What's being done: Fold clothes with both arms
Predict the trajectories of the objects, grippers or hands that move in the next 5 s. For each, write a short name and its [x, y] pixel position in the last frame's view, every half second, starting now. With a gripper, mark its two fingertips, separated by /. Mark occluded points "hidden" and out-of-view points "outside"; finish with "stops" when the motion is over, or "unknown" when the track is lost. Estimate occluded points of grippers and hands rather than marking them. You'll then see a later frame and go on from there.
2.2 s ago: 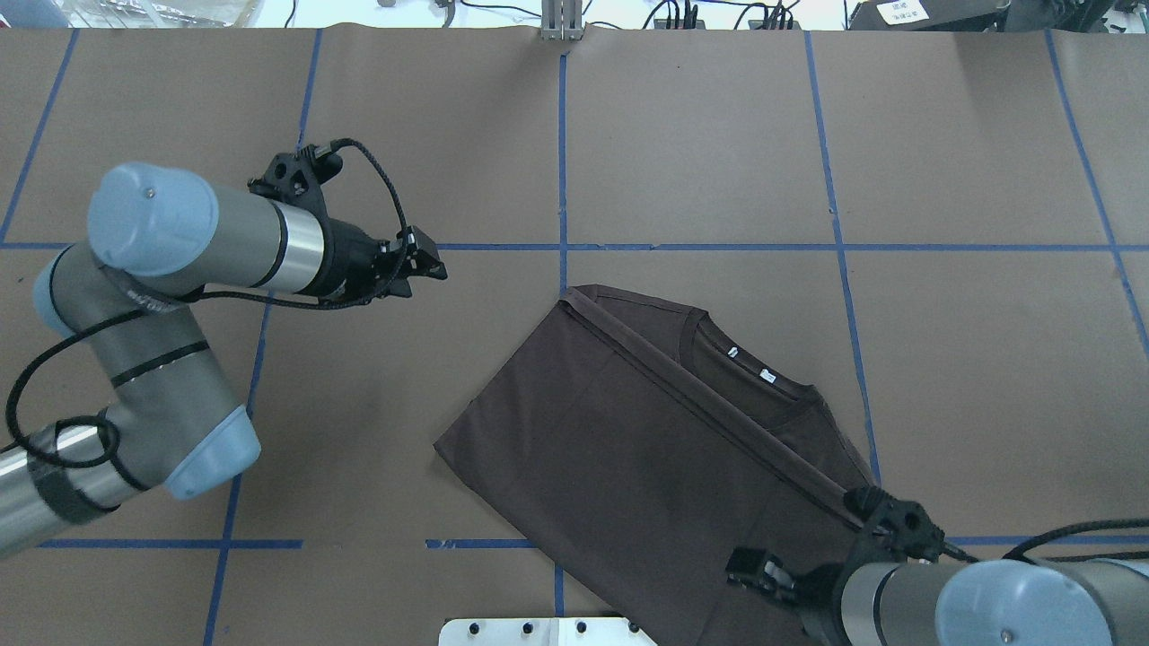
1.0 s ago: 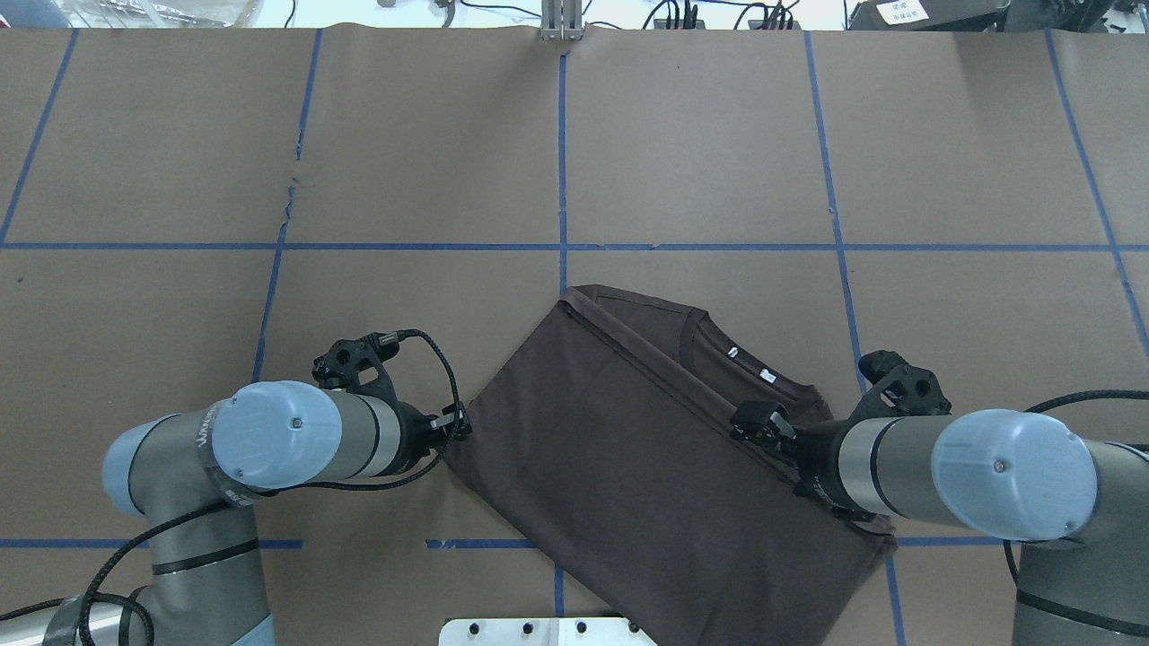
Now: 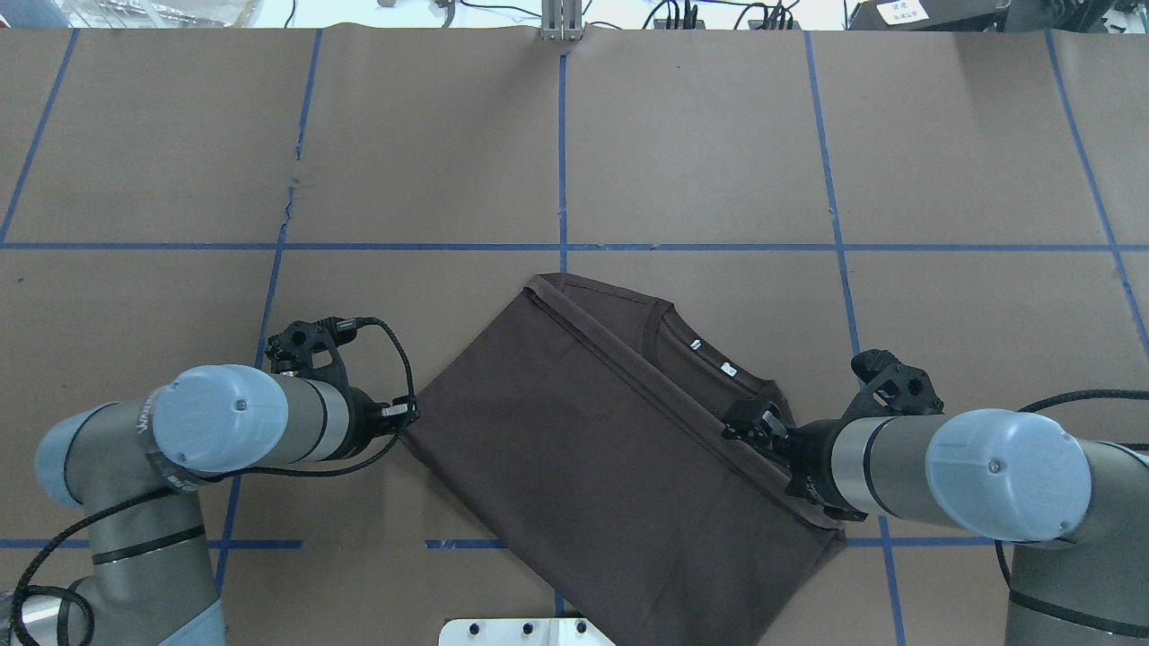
dark brown T-shirt: [632, 463] [591, 422] [561, 369] [532, 315] stops
robot's left gripper: [398, 424]/[399, 423] [398, 311]/[400, 311] [419, 153]/[419, 153] [428, 135]/[448, 125] [395, 157]/[428, 139] stops
robot's right gripper: [729, 432]/[787, 483] [724, 422]/[781, 474] [723, 408]/[779, 462] [681, 389]/[735, 443] [607, 400]/[668, 436] [591, 451]/[660, 452] [606, 470]/[673, 457] [649, 452]/[714, 434] [678, 439]/[745, 423] [624, 414]/[692, 432] [598, 420]/[642, 453]

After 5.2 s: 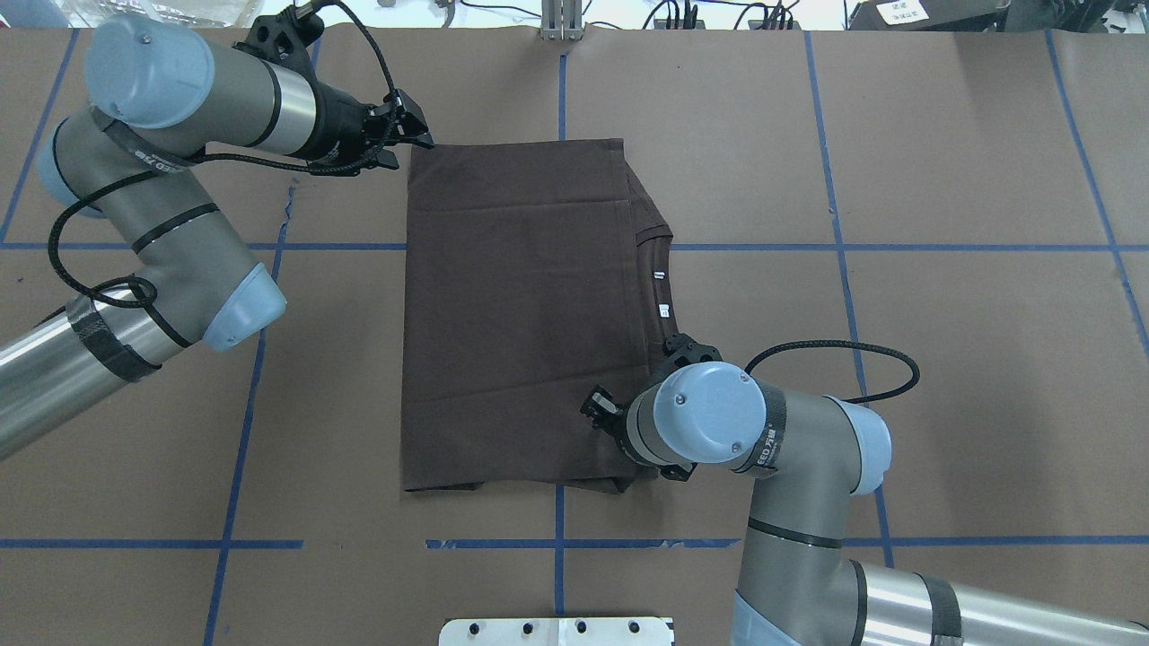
dark brown T-shirt: [531, 314] [531, 314] [531, 314] [531, 314] [531, 314] [533, 315] [541, 323] [558, 350] [569, 368] stops
robot's left gripper: [397, 161]/[429, 142] [392, 164]/[425, 144] [390, 166]/[422, 147] [389, 166]/[422, 147] [389, 166]/[421, 147] [383, 170]/[415, 151] [387, 185]/[419, 162] [405, 331]/[436, 306] [419, 498]/[452, 476] [421, 564]/[454, 543] [430, 572]/[461, 552]
robot's right gripper: [601, 424]/[643, 456] [614, 429]/[657, 462] [614, 443]/[656, 475] [619, 449]/[646, 470] [617, 446]/[639, 464] [625, 448]/[627, 450] [639, 451]/[642, 453] [668, 496]/[671, 499] [670, 507]/[673, 510] stops

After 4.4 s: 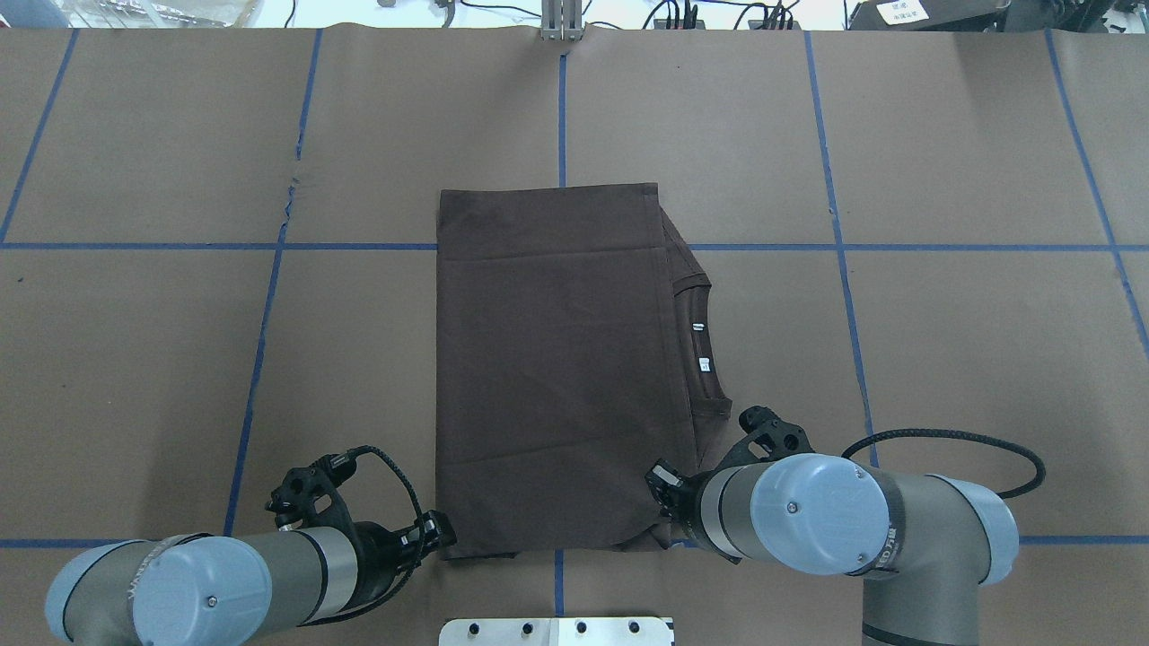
dark brown T-shirt: [569, 370] [571, 371] [571, 371] [571, 371] [571, 373] [575, 377] [580, 351] [584, 328] [589, 311] [589, 298] [588, 293]
robot's left gripper: [420, 555]/[454, 534] [428, 572]/[460, 552] [432, 571]/[462, 552] [433, 568]/[459, 552] [451, 558]/[452, 558] [455, 546]/[456, 545] [471, 492]/[472, 491] [474, 367]/[475, 367] [470, 298]/[470, 297] [470, 240]/[471, 239] [429, 164]/[455, 150]
robot's right gripper: [668, 510]/[671, 512] [668, 513]/[670, 515] [668, 512]/[670, 515] [668, 513]/[670, 515] [668, 512]/[670, 515] [672, 521]/[674, 523] [680, 490]/[682, 493] [684, 389]/[687, 392] [673, 316]/[675, 319] [662, 253]/[664, 256] [647, 156]/[673, 181]

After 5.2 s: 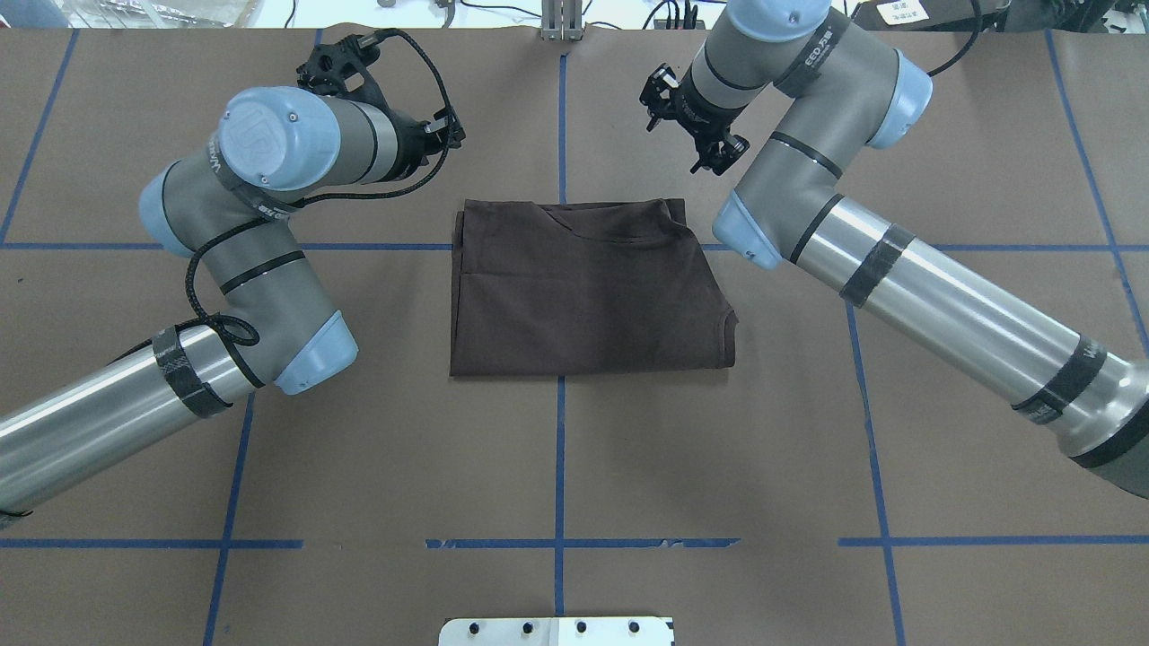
robot's left gripper: [425, 157]/[455, 141] [352, 162]/[382, 154] [114, 118]/[145, 125] outside outside outside outside outside outside stops
robot's right gripper: [657, 131]/[695, 167] [762, 117]/[814, 155] [997, 99]/[1063, 117] outside outside outside outside outside outside outside outside

